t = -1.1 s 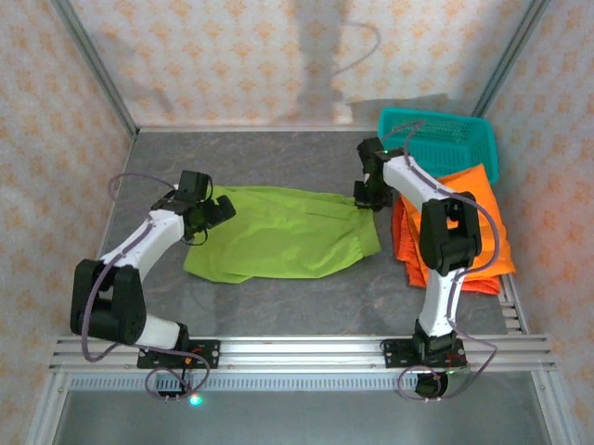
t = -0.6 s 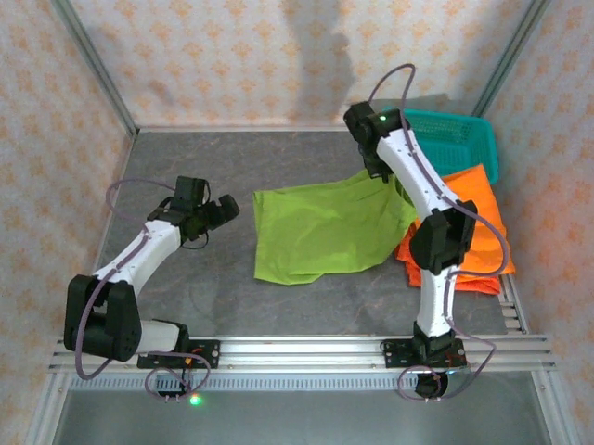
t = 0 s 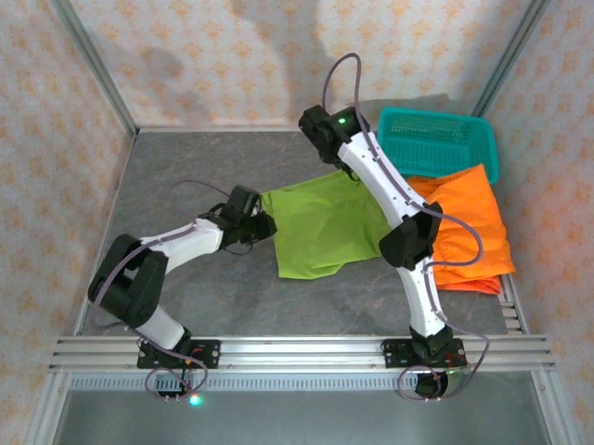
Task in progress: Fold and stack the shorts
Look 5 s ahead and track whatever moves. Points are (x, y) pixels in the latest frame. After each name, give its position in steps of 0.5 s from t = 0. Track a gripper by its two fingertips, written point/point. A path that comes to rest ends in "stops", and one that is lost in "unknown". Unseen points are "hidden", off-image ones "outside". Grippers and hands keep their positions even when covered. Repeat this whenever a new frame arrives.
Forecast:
lime green shorts: (329, 225) (321, 229) (316, 228) (312, 226) (312, 226) (313, 227) (313, 227) (314, 227) (313, 228) (313, 228) (351, 222)
robot's left gripper: (268, 229)/(273, 228) (288, 238)/(289, 238) (277, 237)/(282, 235) (218, 217)/(242, 200) (222, 212)/(243, 193) (238, 220)/(251, 207) (252, 237)/(263, 227) (248, 218)/(265, 205) stops
robot's right gripper: (373, 154)/(375, 153) (337, 173)/(339, 172) (283, 186)/(302, 186) (283, 155)/(308, 167) (280, 233)/(287, 237) (275, 228)/(293, 236) (272, 192)/(296, 194) (330, 202)/(357, 201) (342, 216)/(368, 215) (343, 223)/(349, 224) (366, 209)/(366, 209)

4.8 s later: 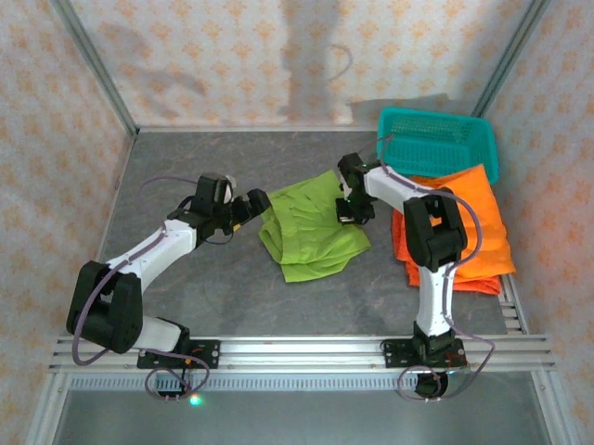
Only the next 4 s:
lime green shorts: (313, 228) (394, 215) (417, 212) (433, 204) (444, 224) (444, 225) (444, 225) (441, 224) (438, 223)
robot's left gripper: (244, 218)/(267, 203) (244, 218)/(267, 203) (244, 218)/(267, 203) (244, 218)/(267, 203) (243, 218)/(267, 204) (214, 206)/(243, 193) (160, 220)/(194, 206) (155, 223)/(188, 210) (165, 216)/(198, 207)
robot's right gripper: (348, 224)/(348, 224) (397, 191)/(397, 191) (434, 183)/(434, 183) (463, 171)/(463, 171) (492, 205)/(512, 209) (430, 163)/(457, 186) (428, 191)/(454, 210) (411, 202)/(441, 212) (403, 200)/(433, 207)

